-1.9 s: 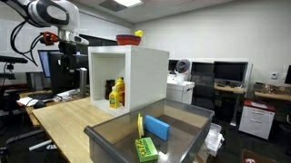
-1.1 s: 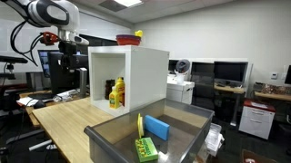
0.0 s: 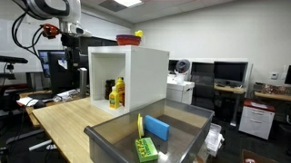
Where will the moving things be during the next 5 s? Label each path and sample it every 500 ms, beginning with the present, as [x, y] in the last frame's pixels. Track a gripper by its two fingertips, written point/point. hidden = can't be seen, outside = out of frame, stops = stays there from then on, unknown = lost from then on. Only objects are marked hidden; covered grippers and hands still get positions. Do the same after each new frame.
gripper: [75, 71]/[70, 69] [77, 67]/[74, 66] [82, 64]/[81, 63] [88, 60]/[91, 60] [100, 63]/[106, 62] [110, 70]/[116, 68] [118, 75]/[124, 72] [124, 84]/[128, 80] [131, 87]/[135, 82] stops

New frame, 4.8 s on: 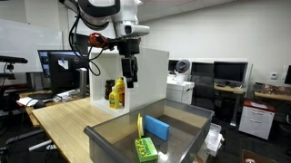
gripper: [131, 88]/[135, 82] [131, 87]/[135, 82] [132, 87]/[135, 83] [134, 88]/[135, 83] [135, 88]/[134, 84] [137, 88]/[133, 85] [139, 89]/[132, 85] [143, 89]/[132, 86] [148, 91]/[132, 89] [150, 94]/[130, 93] [150, 99]/[130, 99]

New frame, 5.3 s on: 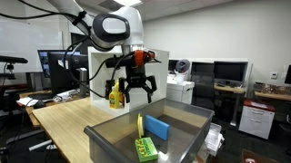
gripper: [149, 103]/[129, 103] [151, 103]/[131, 104] [152, 105]/[132, 108] [149, 114]/[128, 116] [147, 119]/[127, 121] [150, 118]/[131, 120] [151, 119]/[132, 122] [150, 119]/[136, 121] [147, 121]/[140, 122] [145, 123]/[141, 124] [147, 122]/[143, 123]

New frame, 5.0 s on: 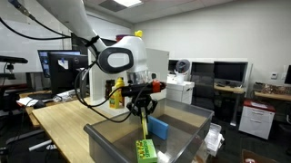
round yellow sponge: [145, 123] [145, 113] [148, 101] [151, 89] [148, 73] [145, 58] [145, 43] [144, 31] [144, 22] [141, 19] [135, 18]
gripper: [147, 122]/[143, 123] [148, 113]/[144, 113] [151, 101]/[147, 101] [154, 88]/[150, 89] [153, 78]/[148, 79] [149, 58]/[144, 59] [149, 41]/[144, 42] [146, 33]/[142, 34] [146, 18]/[143, 20] [141, 15]/[138, 17] [136, 14]/[133, 16]

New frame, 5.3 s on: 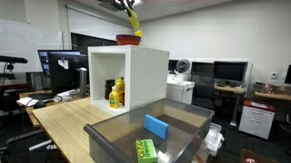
round yellow sponge: [133, 18] [128, 20] [125, 23] [125, 27] [125, 28] [125, 28] [126, 29] [128, 31] [128, 33] stops
gripper: [134, 15]/[131, 17] [130, 17]/[127, 19] [126, 19]/[124, 21] [126, 25]/[124, 26] [125, 25]/[123, 27] [125, 24]/[123, 25] [125, 25]/[123, 26] [128, 28]/[126, 29] [129, 29]/[127, 31] [128, 31]/[125, 32] [129, 30]/[124, 33]

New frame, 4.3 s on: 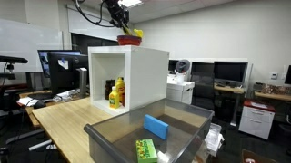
gripper: [128, 31]/[126, 32] [128, 30]/[125, 32] [130, 27]/[122, 32] [131, 22]/[120, 29] [133, 16]/[121, 24] [139, 12]/[126, 20] [147, 4]/[133, 13] [156, 1]/[140, 11] [165, 11]/[148, 21] [171, 26]/[152, 35] [171, 42]/[151, 49]

